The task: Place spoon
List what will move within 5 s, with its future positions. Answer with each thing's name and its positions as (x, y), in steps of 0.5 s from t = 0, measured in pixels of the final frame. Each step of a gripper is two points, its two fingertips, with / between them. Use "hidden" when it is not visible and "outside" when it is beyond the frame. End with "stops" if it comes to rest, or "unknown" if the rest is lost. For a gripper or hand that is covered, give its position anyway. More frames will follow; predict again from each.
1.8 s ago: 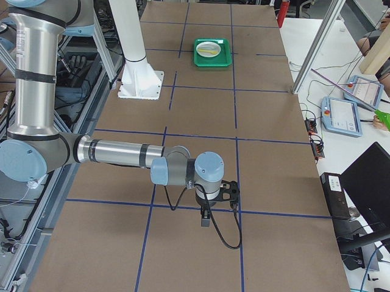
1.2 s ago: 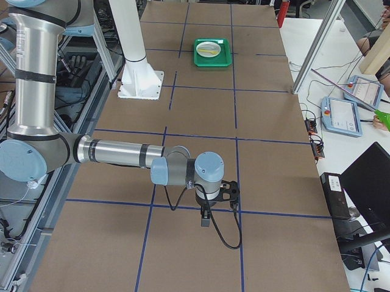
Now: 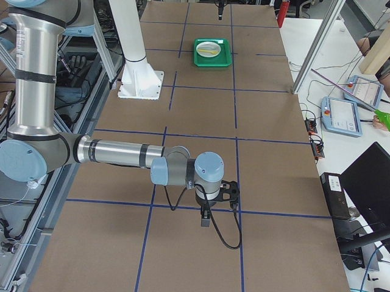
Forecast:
robot's left gripper: (220, 17)/(219, 22) (215, 33)/(215, 39) (212, 45)/(212, 51) (210, 49)/(210, 54) (209, 51)/(208, 56) (208, 51)/(208, 56) (208, 51)/(207, 56) (208, 51)/(207, 56) (207, 54)/(207, 55) (207, 51)/(206, 52) (209, 41)/(209, 42)

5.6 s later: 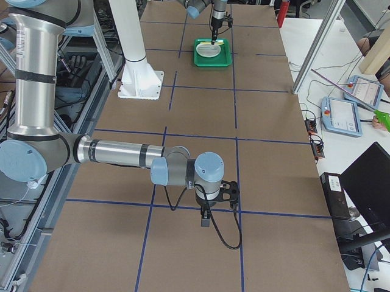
yellow plastic spoon: (213, 43) (211, 50) (209, 56) (209, 60) stops
robot's left gripper: (211, 46)/(211, 47) (211, 53)/(211, 54) (209, 61)/(209, 62) (207, 62)/(207, 64) (210, 57)/(210, 61) (222, 31)/(222, 37) (229, 14)/(227, 19) (229, 1)/(226, 7) outside outside/(212, 1) outside/(210, 2)

